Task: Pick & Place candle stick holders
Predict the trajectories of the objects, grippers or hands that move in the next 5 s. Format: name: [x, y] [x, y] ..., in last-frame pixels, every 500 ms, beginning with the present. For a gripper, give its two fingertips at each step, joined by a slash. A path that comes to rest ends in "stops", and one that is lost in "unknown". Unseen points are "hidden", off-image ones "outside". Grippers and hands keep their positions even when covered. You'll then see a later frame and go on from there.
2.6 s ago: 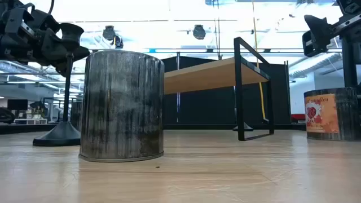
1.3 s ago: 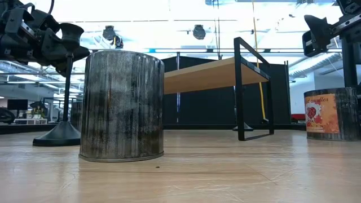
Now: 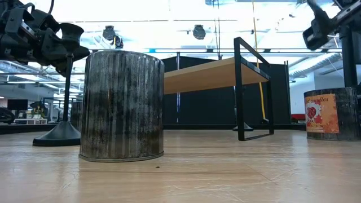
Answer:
robot's left gripper: [89, 52]/[88, 50] [91, 36]/[90, 33] [92, 37]/[91, 34] [94, 40]/[93, 38] [95, 44]/[94, 42] [95, 44]/[94, 42] [95, 44]/[94, 42] [95, 44]/[94, 42] [95, 45]/[95, 42] stops
robot's right gripper: outside/[309, 2] outside outside outside/[286, 8] outside [257, 8]/outside [249, 22]/[263, 14] [249, 22]/[264, 15] [241, 13]/[257, 8] [203, 31]/[215, 38] [220, 51]/[231, 58]

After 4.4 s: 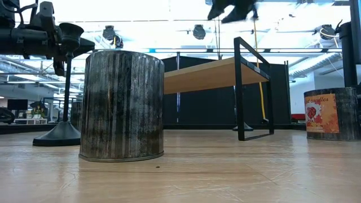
black candlestick holder: [241, 101] [241, 101] [241, 101] [241, 101] [241, 101] [241, 101] [241, 101] [241, 101] [241, 101] [241, 101] [238, 91]
robot's right gripper: [207, 22]/[220, 26] [214, 46]/[225, 54] [226, 57]/[237, 65] [228, 67]/[239, 72] [231, 67]/[241, 69] [238, 72]/[248, 74] [238, 81]/[249, 83] [238, 86]/[249, 88] [244, 90]/[250, 90] [247, 93]/[248, 93] [251, 85]/[251, 85]

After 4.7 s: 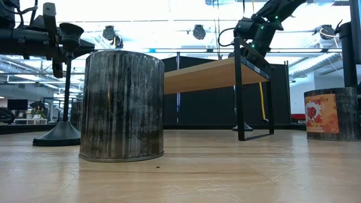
black candlestick holder: [241, 101] [237, 84] [232, 66] [215, 48] [194, 31] [174, 14] [163, 9] [157, 8] stops
robot's left gripper: [95, 49]/[95, 46] [95, 48]/[95, 46] [93, 39]/[93, 36] [93, 38]/[93, 34] [93, 34]/[93, 31] [87, 14]/[86, 10] [109, 11]/outside [148, 8]/outside [168, 13]/outside [179, 15]/outside [178, 4]/[178, 2]
robot's right gripper: [247, 91]/[248, 92] [251, 79]/[252, 79] [240, 54]/[240, 54] [223, 22]/[223, 22] [211, 1]/[211, 1] outside outside outside outside outside outside

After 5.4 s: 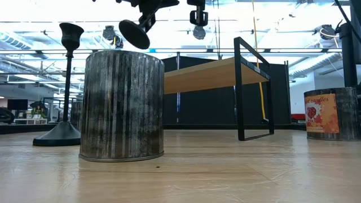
black candlestick holder: [157, 10] [150, 19] [139, 27] [135, 20] [140, 35] [138, 42] [136, 50] [134, 55] [135, 56] [137, 58] [138, 58]
robot's left gripper: [178, 4]/[178, 2] [175, 14]/[175, 11] [164, 22]/[164, 20] [151, 15]/[152, 14] [152, 26]/[153, 25] [146, 36]/[147, 36] [142, 43]/[143, 42] [142, 46]/[143, 45] [143, 46]/[143, 45] [146, 48]/[147, 47] [146, 52]/[148, 50]
robot's right gripper: outside outside outside outside [196, 2]/[196, 10] [213, 8]/[212, 15] [233, 8]/[232, 15] [249, 25]/[249, 31] [258, 25]/[257, 32] [262, 30]/[261, 37] [262, 29]/[260, 36]

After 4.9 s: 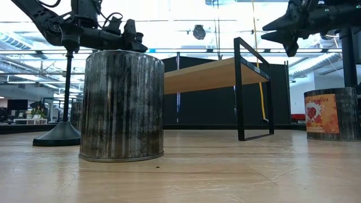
robot's left gripper: [146, 51]/[148, 50] [146, 52]/[150, 48] [141, 45]/[147, 36] [132, 37]/[138, 27] [124, 18]/[125, 1] [113, 19]/outside [89, 36]/[95, 10] [72, 47]/[83, 22] [64, 48]/[74, 22] [64, 63]/[74, 40] [67, 59]/[70, 51]

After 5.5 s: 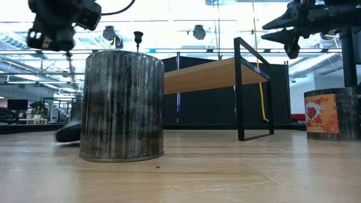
black candlestick holder: [73, 82] [111, 47] [148, 12] [182, 2] [184, 4] [184, 5] [185, 5] [186, 4] stops
robot's left gripper: [69, 48]/[70, 47] [75, 26]/[75, 25] outside outside outside outside outside outside outside outside outside
robot's right gripper: [262, 28]/[261, 36] [257, 28]/[257, 36] outside/[240, 0] outside outside outside/[168, 3] outside outside outside outside outside

